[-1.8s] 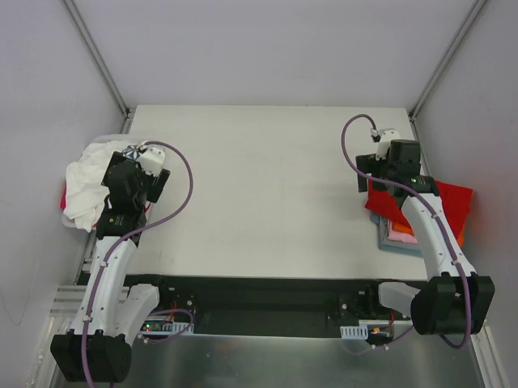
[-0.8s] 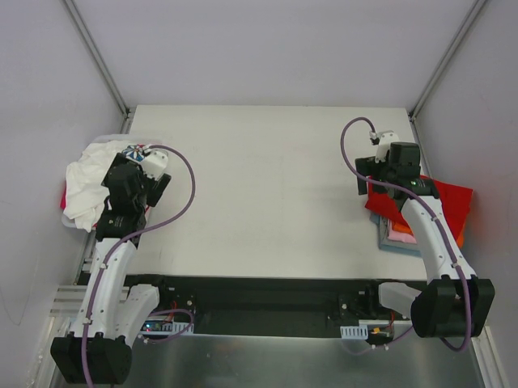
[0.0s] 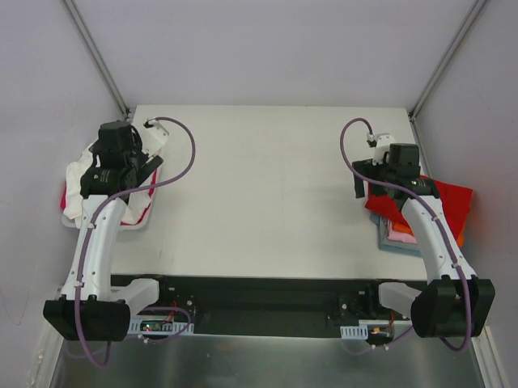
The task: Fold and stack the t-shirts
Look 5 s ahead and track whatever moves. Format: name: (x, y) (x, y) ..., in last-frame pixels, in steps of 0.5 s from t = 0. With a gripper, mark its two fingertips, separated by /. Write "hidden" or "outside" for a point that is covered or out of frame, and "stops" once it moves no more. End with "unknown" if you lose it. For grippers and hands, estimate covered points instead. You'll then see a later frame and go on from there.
white t-shirt with blue daisy print: (112, 183) (112, 183) (112, 183) (112, 183) (113, 180) (128, 159) (153, 144) (190, 139) (252, 170) (286, 207) (286, 207)
robot's left gripper: (104, 146)/(132, 169) (119, 180)/(141, 199) (97, 180)/(121, 195) (95, 184)/(114, 196) (108, 190)/(109, 190) (107, 127)/(109, 127) (116, 82)/(118, 83) (179, 79)/(180, 80) (207, 96)/(228, 123) (197, 133)/(217, 159) (209, 160)/(223, 181)
robot's right gripper: (355, 187)/(383, 182) (351, 191)/(377, 185) (350, 192)/(377, 187) (352, 193)/(378, 188) (351, 194)/(378, 189) (352, 196)/(378, 191) (352, 197)/(378, 191) (353, 193)/(379, 188) (353, 194)/(379, 188) (337, 191)/(361, 178) (335, 186)/(357, 172)

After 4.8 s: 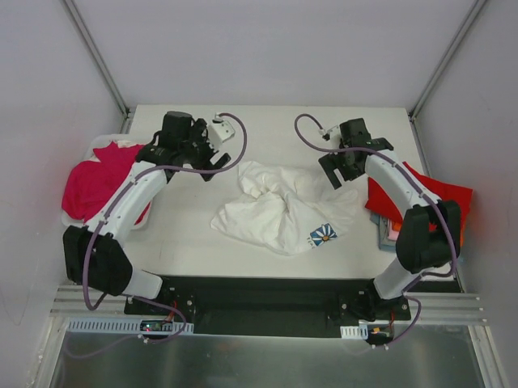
white t-shirt with blue daisy print: (286, 207) (286, 207) (286, 207) (286, 207) (286, 203) (287, 179) (287, 164) (284, 162) (282, 158) (286, 147) (284, 130)
robot's left gripper: (205, 145)/(221, 168) (217, 176)/(229, 197) (226, 194)/(236, 214) (233, 211)/(234, 213) (229, 210)/(229, 210) (217, 152)/(217, 152) (189, 138)/(189, 139) (177, 132)/(178, 133) (173, 117)/(174, 118) (181, 87)/(182, 88) (167, 76)/(168, 77)
robot's right gripper: (336, 184)/(360, 171) (330, 185)/(351, 170) (327, 191)/(345, 176) (335, 185)/(337, 184) (338, 184)/(338, 184) (359, 155)/(359, 155) (392, 149)/(392, 149) (398, 148)/(398, 148) (398, 146)/(398, 146) (403, 134)/(403, 134) (418, 113)/(418, 113)

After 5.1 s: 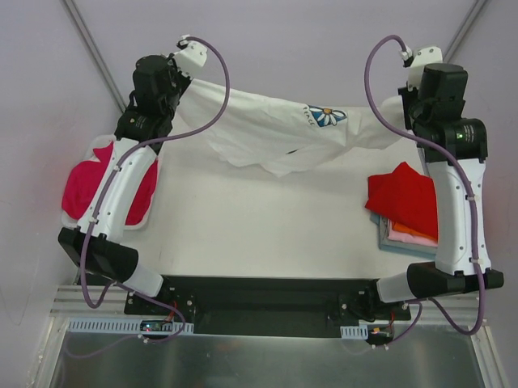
white t-shirt with blue daisy print: (283, 128) (287, 131) (289, 146) (288, 161) (288, 165) (287, 169) stops
robot's left gripper: (166, 72)/(167, 73) (181, 67)/(183, 68) (189, 123)/(190, 124) (188, 93)/(189, 93) (207, 118)/(208, 120) (199, 109)/(216, 129) (225, 144)/(239, 171) (233, 166)/(242, 193) (241, 171)/(249, 196) (243, 176)/(251, 199) (250, 181)/(252, 188)
robot's right gripper: (421, 110)/(421, 110) (409, 101)/(409, 101) (404, 136)/(404, 136) (406, 122)/(406, 122) (376, 147)/(377, 147) (369, 150)/(372, 149) (363, 185)/(371, 181) (358, 192)/(368, 186) (357, 187)/(367, 182) stops

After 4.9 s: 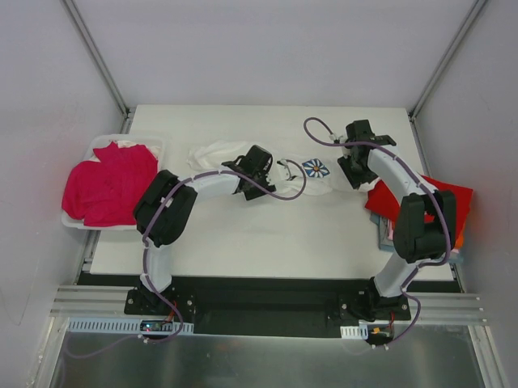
white t-shirt with blue daisy print: (287, 169) (279, 175) (272, 181) (270, 182) (267, 180) (265, 178) (264, 178) (265, 178) (279, 192) (280, 188) (285, 146)
robot's left gripper: (248, 175)/(254, 192) (246, 182)/(246, 183) (224, 139)/(225, 140) (225, 144)/(226, 145) (223, 137)/(223, 138) (218, 133)/(218, 134) (217, 134)/(218, 135) (215, 140)/(215, 141) (207, 142)/(207, 143) (212, 131)/(213, 132) (199, 72)/(199, 73)
robot's right gripper: (357, 187)/(367, 182) (358, 188)/(367, 183) (358, 196)/(367, 192) (348, 203)/(357, 198) (334, 213)/(344, 205) (331, 219)/(339, 211) (332, 211)/(335, 208) (340, 202)/(340, 202) (364, 182)/(364, 182) (367, 168)/(367, 168) (387, 111)/(387, 111)

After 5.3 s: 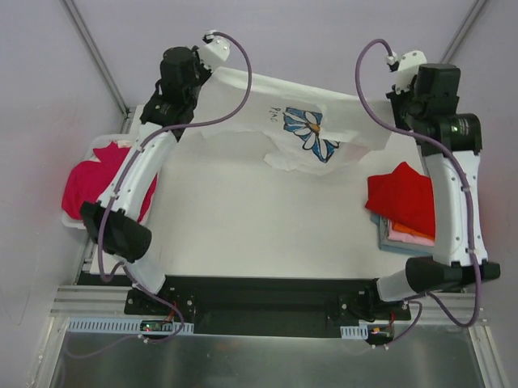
white t-shirt with blue daisy print: (289, 120) (291, 141) (297, 145) (289, 175) (280, 203) (286, 181) (286, 169) (286, 147) (280, 156) (282, 165) (284, 175)
robot's left gripper: (184, 63)/(185, 64) (166, 57)/(167, 58) (168, 64)/(170, 65) (119, 104)/(121, 105) (143, 110)/(145, 111) (174, 103)/(176, 104) (182, 107)/(183, 108) (147, 75)/(149, 75) (123, 69)/(125, 69) (94, 73)/(96, 73) (96, 88)/(98, 89)
robot's right gripper: (403, 113)/(403, 113) (428, 113)/(428, 113) (429, 110)/(429, 110) (464, 159)/(464, 159) (460, 160)/(460, 160) (414, 130)/(414, 130) (387, 133)/(387, 133) (429, 110)/(429, 110) (449, 105)/(449, 105) (482, 129)/(482, 129) (481, 135)/(481, 135)

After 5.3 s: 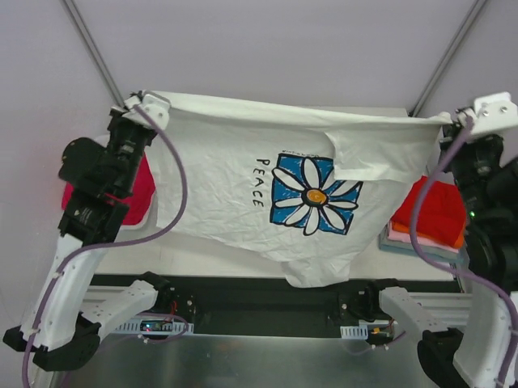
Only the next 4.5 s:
white t-shirt with blue daisy print: (286, 181) (282, 186) (278, 187) (276, 174) (274, 166) stops
robot's left gripper: (139, 90)/(140, 91) (170, 106)/(172, 107) (182, 128)/(183, 128) (194, 105)/(195, 105) (183, 53)/(203, 69) (188, 99)/(204, 119) (202, 131)/(216, 156) (196, 137)/(210, 161) (193, 144)/(206, 166) (194, 144)/(207, 166)
robot's right gripper: (446, 120)/(446, 120) (390, 131)/(390, 131) (359, 151)/(359, 151) (356, 128)/(356, 128) (356, 106)/(376, 96) (348, 141)/(369, 129) (331, 186)/(348, 169) (323, 200)/(339, 183) (309, 215)/(321, 195) (304, 225)/(315, 205)

